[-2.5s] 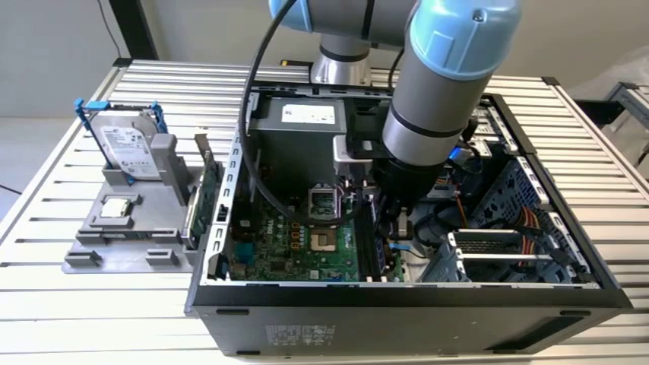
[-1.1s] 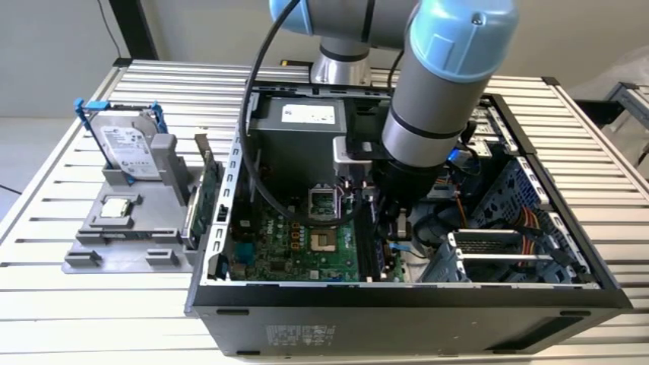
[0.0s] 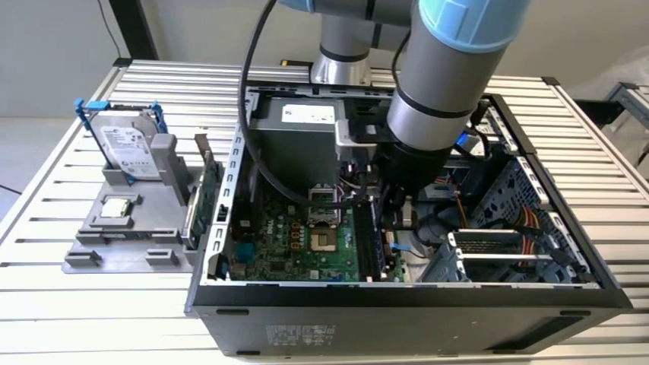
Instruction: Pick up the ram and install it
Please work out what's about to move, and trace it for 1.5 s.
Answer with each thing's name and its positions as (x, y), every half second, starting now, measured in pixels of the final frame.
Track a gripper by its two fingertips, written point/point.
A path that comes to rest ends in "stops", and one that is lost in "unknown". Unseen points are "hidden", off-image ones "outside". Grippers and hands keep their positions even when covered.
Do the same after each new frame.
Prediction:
gripper: (382, 225)/(382, 225) (384, 220)/(384, 220) (386, 214)/(386, 214) (388, 208)/(388, 208)

